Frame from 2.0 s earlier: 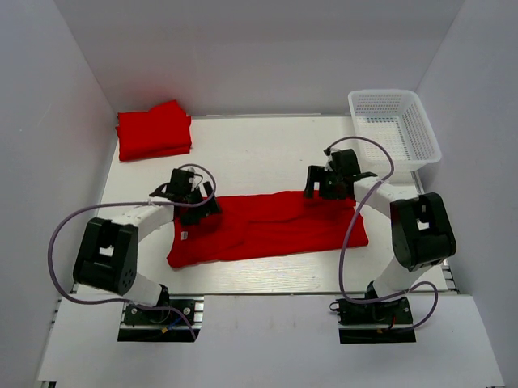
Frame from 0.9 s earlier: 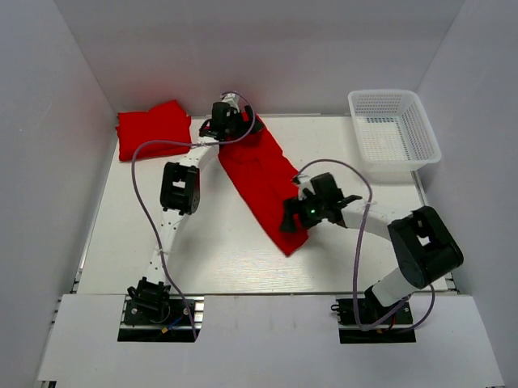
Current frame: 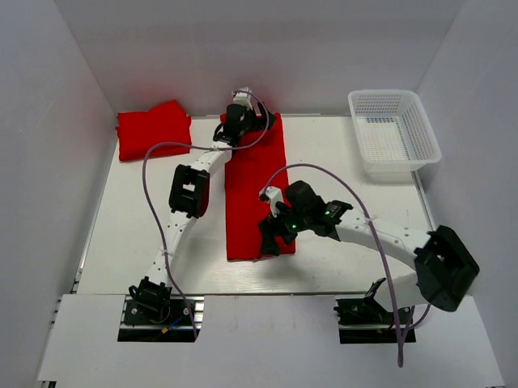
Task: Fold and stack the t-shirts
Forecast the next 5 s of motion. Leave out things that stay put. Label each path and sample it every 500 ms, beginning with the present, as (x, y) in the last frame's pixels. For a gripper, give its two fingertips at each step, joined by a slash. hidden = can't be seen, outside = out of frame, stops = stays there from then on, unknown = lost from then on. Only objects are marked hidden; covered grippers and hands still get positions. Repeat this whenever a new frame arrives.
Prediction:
red t-shirt: (257, 187) (257, 187) (257, 187) (257, 187) (257, 187) (257, 187) (257, 186) (255, 173) (256, 165) (256, 161) (256, 158)
robot's left gripper: (258, 118)/(275, 117) (236, 75)/(260, 77) (213, 234)/(236, 230) (218, 256)/(241, 253) (228, 256)/(245, 254) (230, 259)/(230, 259) (232, 249)/(232, 249) (235, 214)/(235, 214) (230, 184)/(230, 184) (233, 169)/(233, 169) (232, 166)/(232, 166)
robot's right gripper: (259, 252)/(272, 236) (281, 226)/(304, 219) (285, 231)/(308, 228) (279, 244)/(301, 241) (275, 247)/(295, 244) (288, 250)/(290, 250) (290, 246)/(290, 246) (286, 213)/(286, 213) (284, 186)/(284, 186) (283, 170)/(283, 170) (285, 165)/(285, 165)

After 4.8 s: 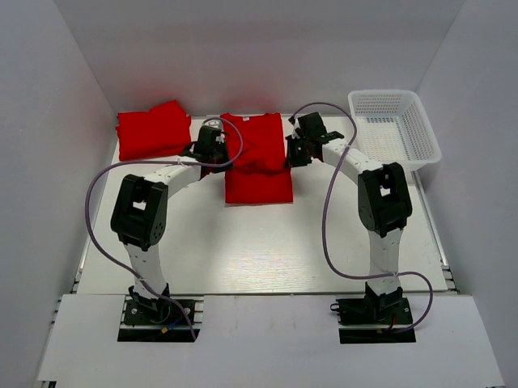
red t-shirt: (256, 158) (256, 157) (256, 156) (257, 155) (257, 155) (257, 155) (257, 155) (258, 166) (259, 184) (258, 189) (255, 182)
robot's left gripper: (231, 165)/(231, 165) (233, 164)/(233, 164) (220, 140)/(240, 132) (215, 152)/(237, 147) (224, 190)/(246, 188) (225, 195)/(243, 193) (232, 194)/(237, 194) (233, 199)/(233, 199) (235, 224)/(235, 224) (234, 204)/(234, 204) (225, 182)/(225, 182)
robot's right gripper: (285, 166)/(285, 166) (283, 165)/(283, 165) (276, 133)/(294, 136) (284, 150)/(303, 151) (287, 182)/(306, 183) (284, 185)/(301, 186) (284, 189)/(293, 190) (288, 200)/(288, 200) (300, 227)/(300, 227) (300, 199)/(300, 199) (291, 174)/(291, 174)

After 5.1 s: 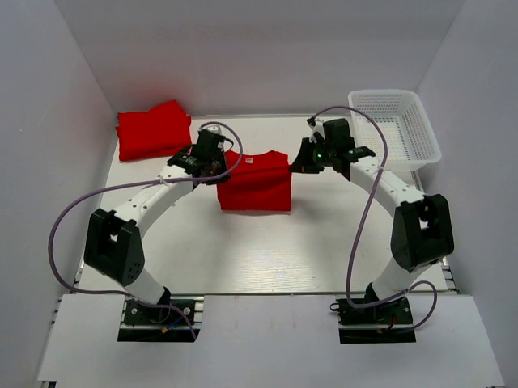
red t-shirt: (255, 181) (254, 173) (254, 168) (254, 167) (256, 162) (256, 161) (256, 161) (258, 176) (262, 198) (264, 210) (264, 210)
robot's left gripper: (224, 178)/(224, 178) (222, 160)/(222, 160) (227, 150)/(227, 150) (232, 153)/(232, 153) (219, 129)/(239, 124) (217, 142)/(238, 140) (237, 134)/(256, 135) (237, 146)/(255, 145) (240, 179)/(257, 179) (221, 175)/(243, 175) (224, 196)/(239, 195)
robot's right gripper: (290, 169)/(290, 169) (288, 155)/(288, 155) (289, 147)/(289, 147) (286, 148)/(286, 148) (282, 125)/(299, 130) (283, 135)/(301, 134) (271, 145)/(285, 143) (265, 149)/(278, 150) (273, 182)/(287, 182) (280, 186)/(296, 183) (284, 188)/(302, 188)

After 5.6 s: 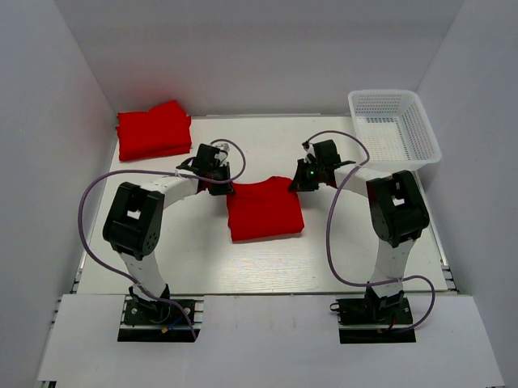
red t-shirt: (264, 210) (262, 205) (259, 200) (259, 197) (259, 197) (259, 197) (259, 190) (258, 170) (232, 142) (201, 121) (182, 105)
robot's left gripper: (233, 192)/(233, 192) (231, 184)/(231, 184) (225, 184)/(225, 184) (212, 186)/(232, 184) (214, 182)/(237, 179) (221, 203)/(243, 199) (241, 196)/(241, 196) (243, 160)/(243, 160) (221, 124)/(221, 124) (194, 106)/(194, 106) (175, 91)/(175, 91)
robot's right gripper: (290, 189)/(290, 189) (291, 180)/(291, 180) (282, 174)/(282, 174) (274, 165)/(291, 161) (285, 160)/(305, 155) (291, 170)/(311, 167) (293, 172)/(314, 169) (301, 170)/(323, 168) (305, 169)/(328, 168) (305, 169)/(328, 167) (301, 167)/(322, 165)

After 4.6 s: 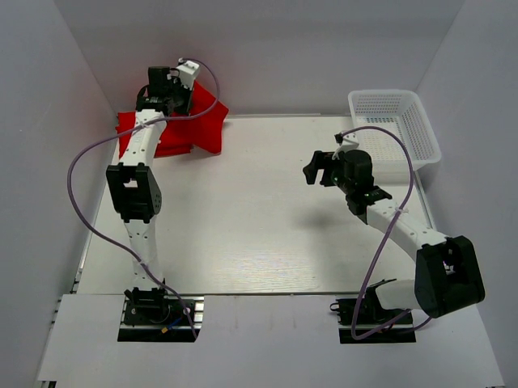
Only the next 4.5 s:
red t-shirt: (197, 118) (179, 105) (165, 109) (157, 118) (154, 122) stops
robot's left gripper: (192, 104)/(192, 105) (172, 91)/(173, 91) (152, 98)/(152, 98) (137, 112)/(137, 112) (115, 119)/(137, 116) (111, 117)/(133, 111) (126, 102)/(146, 96) (127, 120)/(146, 112) (122, 125)/(141, 116) (105, 136)/(130, 123)
robot's right gripper: (305, 168)/(327, 167) (300, 166)/(322, 164) (295, 162)/(316, 160) (291, 159)/(312, 158) (290, 160)/(310, 159) (288, 160)/(308, 158) (286, 160)/(306, 159) (285, 160)/(304, 159) (286, 159)/(306, 157) (292, 175)/(312, 172)

